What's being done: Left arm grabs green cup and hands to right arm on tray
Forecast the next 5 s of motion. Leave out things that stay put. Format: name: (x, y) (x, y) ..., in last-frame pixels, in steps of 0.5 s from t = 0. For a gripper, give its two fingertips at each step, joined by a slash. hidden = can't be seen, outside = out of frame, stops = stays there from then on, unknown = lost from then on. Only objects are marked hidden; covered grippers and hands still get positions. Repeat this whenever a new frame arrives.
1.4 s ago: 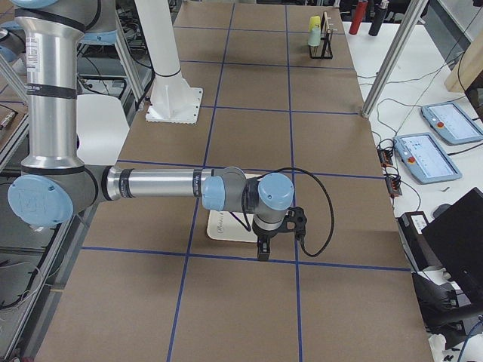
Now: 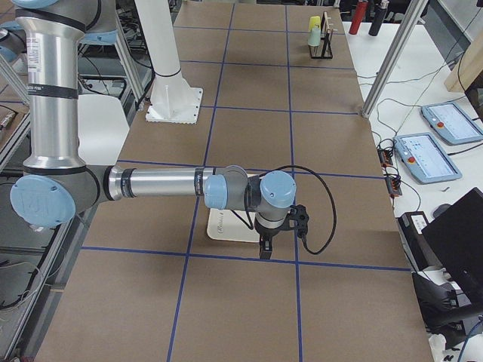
robot's left gripper: outside outside/(289, 3) (302, 8)/(304, 13) (307, 15)/(309, 22) (307, 25)/(309, 33) (308, 29)/(310, 38) (309, 32)/(312, 41) (310, 33)/(313, 42) (312, 33)/(314, 42) stops
robot's right gripper: (262, 227)/(263, 253) (263, 226)/(264, 252) (264, 224)/(265, 250) (264, 223)/(265, 250) (264, 222)/(266, 248) (269, 212)/(273, 237) (271, 207)/(276, 231) stops

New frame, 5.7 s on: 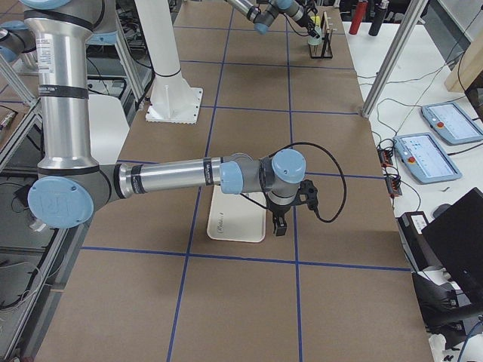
pale green cup: (315, 35) (317, 30) (320, 24) (322, 15) (324, 4) (324, 4) (319, 13) (304, 24) (292, 32) (286, 29) (280, 27)
robot's left gripper: (316, 33)/(318, 40) (320, 28)/(322, 34) (321, 23)/(323, 29) (323, 9)/(325, 14) (325, 1)/(327, 5) (325, 2)/(329, 4) (318, 16)/(324, 13) (302, 32)/(309, 27) (291, 38)/(300, 31) (282, 34)/(294, 27) (276, 33)/(289, 26)
robot's right gripper: (271, 207)/(276, 231) (271, 207)/(276, 231) (271, 206)/(276, 231) (272, 206)/(278, 230) (294, 194)/(301, 218) (317, 156)/(321, 179) (318, 106)/(316, 129) (306, 76)/(302, 99) (291, 57)/(288, 81) (278, 42)/(278, 66) (269, 36)/(270, 58)

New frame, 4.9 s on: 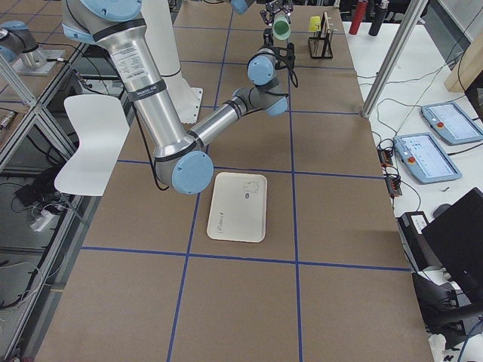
pale green cup: (281, 27) (278, 28) (275, 29) (273, 31) (272, 32) (270, 33) (268, 34) (266, 36) stops
robot's left gripper: (277, 33)/(290, 26) (274, 33)/(287, 26) (270, 35)/(284, 29) (268, 38)/(282, 32) (267, 39)/(281, 33) (265, 40)/(278, 35) (262, 41)/(276, 36) (260, 44)/(274, 39) stops
robot's right gripper: (270, 36)/(271, 59) (265, 37)/(267, 57) (264, 37)/(266, 56) (265, 38)/(267, 56) (266, 39)/(268, 57) (266, 39)/(268, 57) (267, 41)/(268, 57) (267, 42)/(268, 57) (267, 45)/(268, 53) stops

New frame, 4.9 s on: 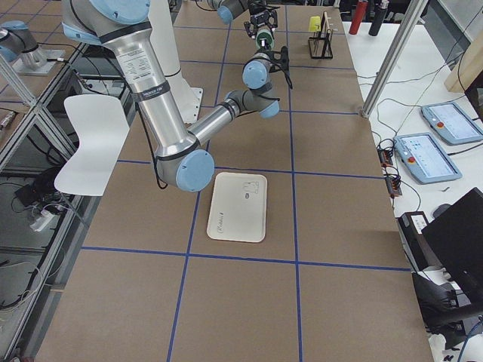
pale green cup: (265, 37) (266, 38) (266, 40) (270, 44) (276, 49) (281, 55) (297, 75) (307, 102) (303, 136) (299, 168) (281, 184)
robot's left gripper: (259, 46)/(273, 41) (260, 46)/(273, 41) (260, 46)/(274, 41) (257, 45)/(276, 38) (257, 46)/(276, 38) (258, 45)/(277, 38) (266, 44)/(283, 33) (278, 42)/(290, 32) (290, 38)/(297, 33) (300, 25)/(305, 26) (300, 20)/(304, 25)
robot's right gripper: (268, 47)/(268, 52) (268, 49)/(268, 52) (268, 50)/(268, 52) (268, 50)/(268, 52) (270, 51)/(271, 52) (282, 64)/(282, 65) (303, 86)/(303, 87) (316, 109)/(316, 110) (319, 141)/(319, 142) (307, 174)/(307, 175) (288, 198)/(288, 198)

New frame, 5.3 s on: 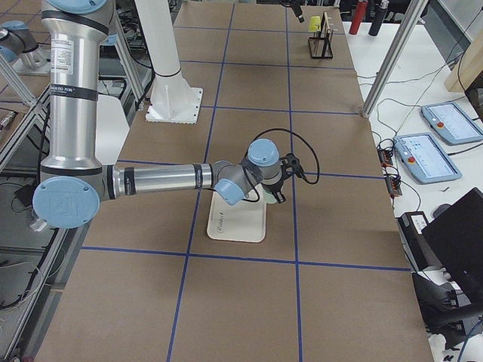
pale green cup: (269, 194) (258, 193) (252, 195) (245, 197) (241, 198) stops
robot's left gripper: (299, 19)/(302, 25) (297, 18)/(300, 25) (295, 17)/(296, 26) (293, 17)/(294, 25) (293, 17)/(294, 25) (293, 17)/(294, 25) (293, 14)/(294, 22) (293, 7)/(291, 16) outside/(286, 8) outside outside
robot's right gripper: (277, 196)/(277, 196) (263, 195)/(264, 195) (257, 201)/(257, 202) (252, 201)/(253, 201) (249, 200)/(249, 201) (246, 194)/(252, 204) (249, 184)/(259, 203) (260, 182)/(270, 202) (275, 186)/(288, 207) (276, 193)/(290, 216) (276, 206)/(288, 230)

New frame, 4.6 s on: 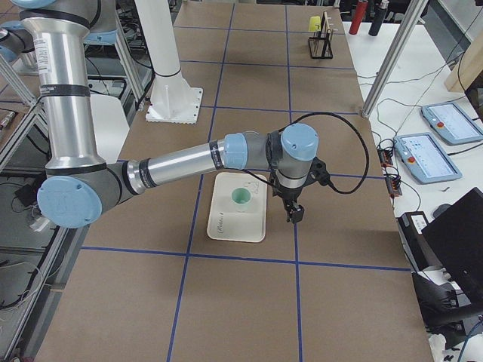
robot's right gripper: (276, 196)/(289, 219) (276, 208)/(287, 233) (273, 223)/(281, 249) (268, 231)/(274, 258) (270, 236)/(276, 263) (274, 240)/(280, 267) (277, 234)/(282, 261) stops

